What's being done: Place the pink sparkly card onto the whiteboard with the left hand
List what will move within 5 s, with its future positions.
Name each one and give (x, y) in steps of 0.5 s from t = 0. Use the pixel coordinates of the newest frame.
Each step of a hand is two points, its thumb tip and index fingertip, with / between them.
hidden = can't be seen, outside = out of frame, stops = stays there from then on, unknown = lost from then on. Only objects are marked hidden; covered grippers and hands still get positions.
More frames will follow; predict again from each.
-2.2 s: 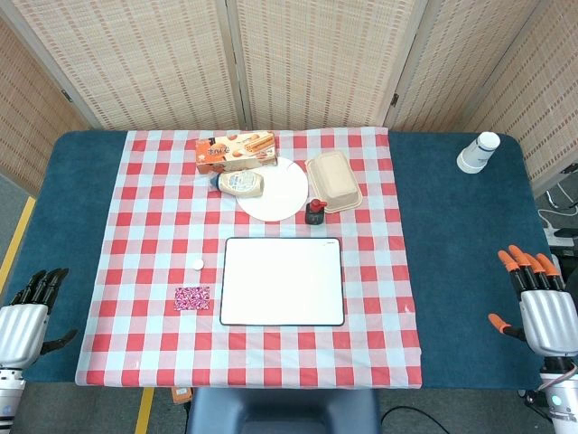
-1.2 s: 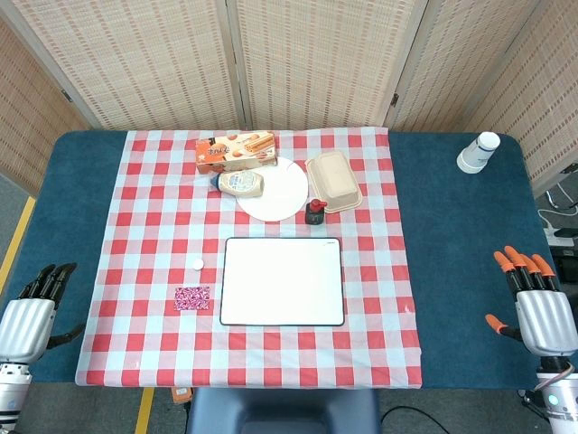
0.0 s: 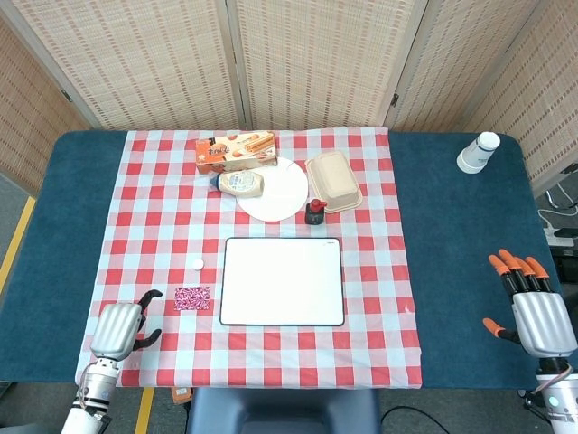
pink sparkly card: (191, 298) (191, 298) (191, 298) (191, 298) (191, 298) (191, 298) (191, 298) (191, 298) (193, 295) (212, 291) (247, 286)
left hand: (160, 331)/(161, 294) (176, 321)/(177, 286) (184, 315)/(186, 281) (185, 313)/(188, 280) (185, 312)/(188, 281) (185, 313)/(187, 282) (184, 312)/(185, 284) (183, 312)/(183, 285) (183, 309)/(183, 282) (202, 304)/(203, 278) (236, 298)/(240, 272)

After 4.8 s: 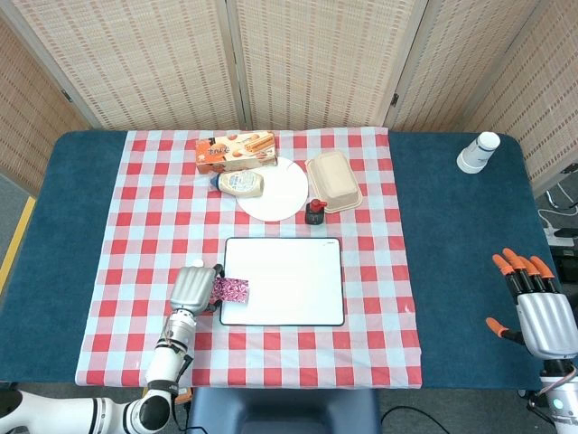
pink sparkly card: (230, 289) (273, 281) (285, 281) stops
left hand: (219, 302)/(222, 276) (261, 293)/(266, 267) (274, 292)/(278, 267) (276, 289)/(281, 261) (263, 281)/(268, 249) (223, 269)/(226, 240) (198, 269)/(201, 241) (195, 269)/(198, 241) (192, 269)/(193, 243) (192, 271)/(193, 246) (197, 273)/(198, 251)

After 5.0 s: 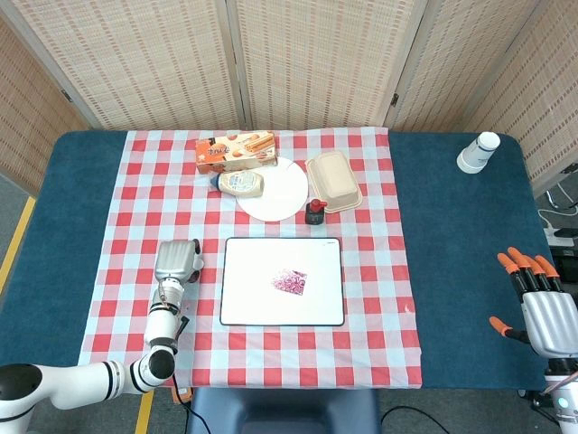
small round white magnet: (198, 264) (198, 264) (198, 264) (199, 263) (202, 260) (250, 272) (284, 275) (295, 279) (291, 280) stops
left hand: (197, 273)/(198, 251) (195, 272)/(196, 253) (198, 274)/(199, 256) (197, 270)/(197, 256) (200, 268)/(201, 253) (248, 279)/(251, 264) (280, 284)/(284, 267) (292, 288)/(295, 271) (288, 287)/(292, 267) (267, 282)/(272, 247) (187, 279)/(189, 228)

